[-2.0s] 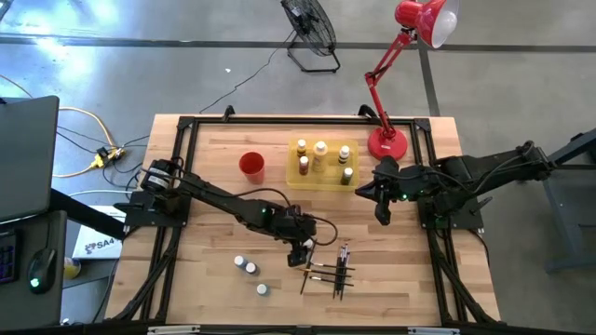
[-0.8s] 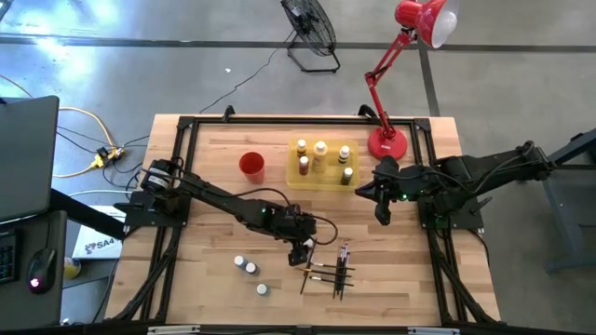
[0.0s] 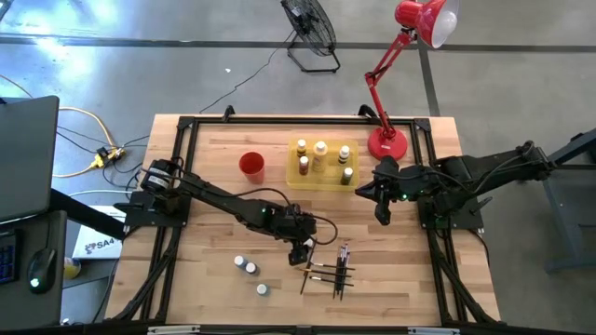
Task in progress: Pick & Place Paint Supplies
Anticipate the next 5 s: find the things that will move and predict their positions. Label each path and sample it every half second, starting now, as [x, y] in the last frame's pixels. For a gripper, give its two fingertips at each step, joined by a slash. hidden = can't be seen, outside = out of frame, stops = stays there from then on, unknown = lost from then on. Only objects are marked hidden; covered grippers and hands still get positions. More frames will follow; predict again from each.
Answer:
robot's left gripper: [309, 230]/[312, 248] [309, 229]/[312, 248] [309, 231]/[312, 247] [309, 233]/[311, 244] [309, 234]/[311, 243] [309, 234]/[311, 243] [315, 233]/[316, 243] [314, 194]/[317, 205] [314, 165]/[318, 174] stops

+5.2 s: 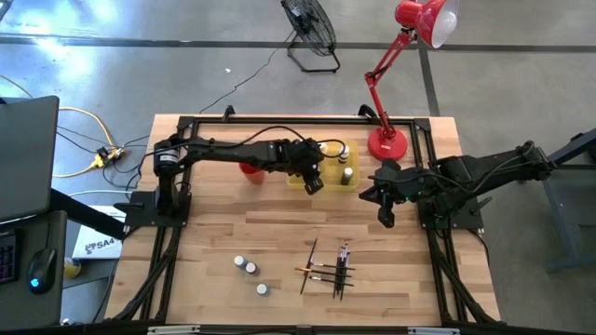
robot's left gripper: [316, 165]/[320, 172] [317, 168]/[320, 174] [319, 166]/[323, 173] [319, 166]/[323, 173] [318, 163]/[325, 176] [327, 156]/[335, 170] [327, 148]/[335, 162] [340, 147]/[348, 161] [326, 152]/[332, 169] [298, 173]/[302, 192] [289, 198]/[289, 218]

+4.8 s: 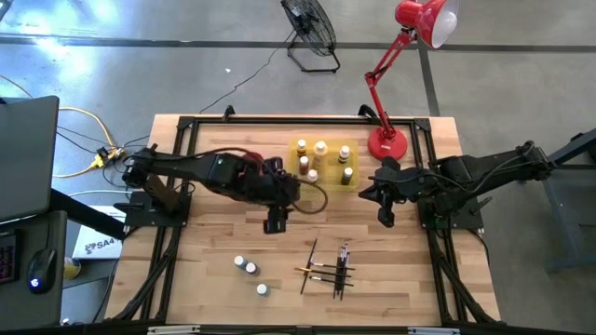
robot's left gripper: [291, 189]/[292, 209] [285, 204]/[283, 225] [272, 204]/[270, 222] [257, 232]/[253, 245] [242, 237]/[238, 250] [243, 230]/[238, 243] [233, 224]/[229, 236] [234, 238]/[227, 248] [241, 253]/[233, 262] stops
robot's right gripper: [360, 195]/[360, 195] [359, 195]/[359, 195] [357, 189]/[357, 189] [357, 188]/[357, 187] [357, 188]/[357, 188] [357, 187]/[357, 187] [357, 184]/[357, 184] stops

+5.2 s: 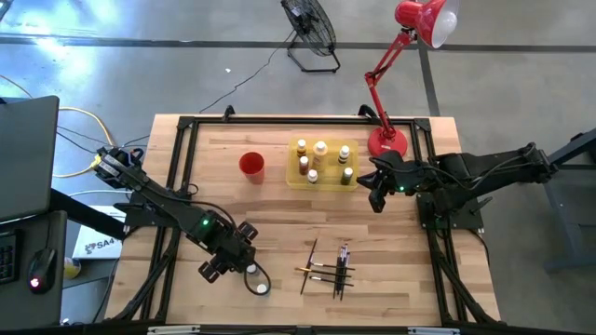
robot's left gripper: [244, 255]/[233, 267] [242, 254]/[231, 265] [244, 255]/[234, 267] [244, 258]/[234, 269] [242, 260]/[236, 267] [242, 259]/[237, 267] [242, 258]/[237, 266] [242, 257]/[238, 265] [245, 252]/[242, 261] [246, 250]/[243, 258] [247, 234]/[244, 242]

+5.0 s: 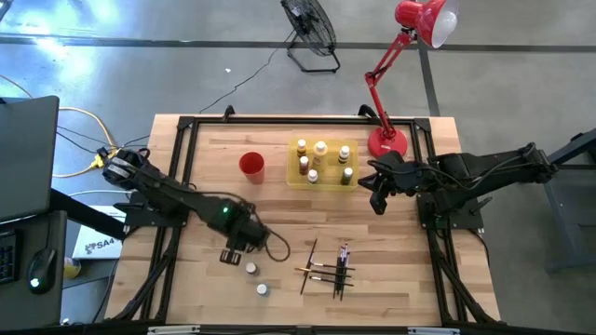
blue paint bottle with white cap: hidden hidden [281, 164] [287, 167] [292, 170] [295, 171] [297, 173] stops
robot's left gripper: [247, 234]/[244, 242] [256, 204]/[255, 212] [278, 159]/[278, 166] [285, 166]/[285, 173] [292, 163]/[292, 171] [294, 164]/[293, 171] [296, 168]/[296, 175] [296, 171]/[295, 178] [298, 171]/[297, 178] [295, 166]/[294, 178] [295, 154]/[296, 166]

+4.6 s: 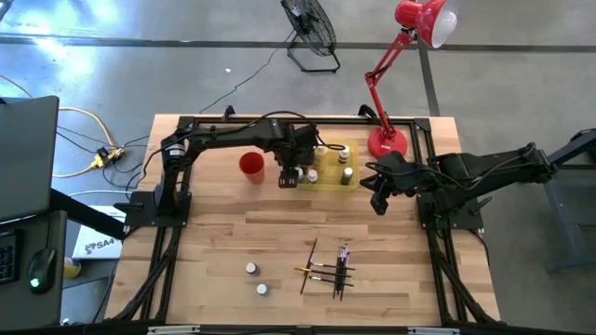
robot's left gripper: [295, 164]/[294, 175] [294, 152]/[295, 164] [282, 172]/[281, 186] [266, 200]/[263, 217] [252, 208]/[250, 225] [231, 200]/[232, 205] [219, 199]/[219, 199] [219, 196]/[219, 196] stops
robot's right gripper: [361, 183]/[361, 182] [361, 183]/[361, 182] [360, 185]/[361, 185] [361, 185]/[361, 184] [358, 188]/[358, 188] [341, 205]/[341, 205] [326, 224]/[326, 224] [325, 246]/[325, 246] [327, 262]/[327, 262] [326, 264]/[326, 264] [326, 267]/[326, 267]

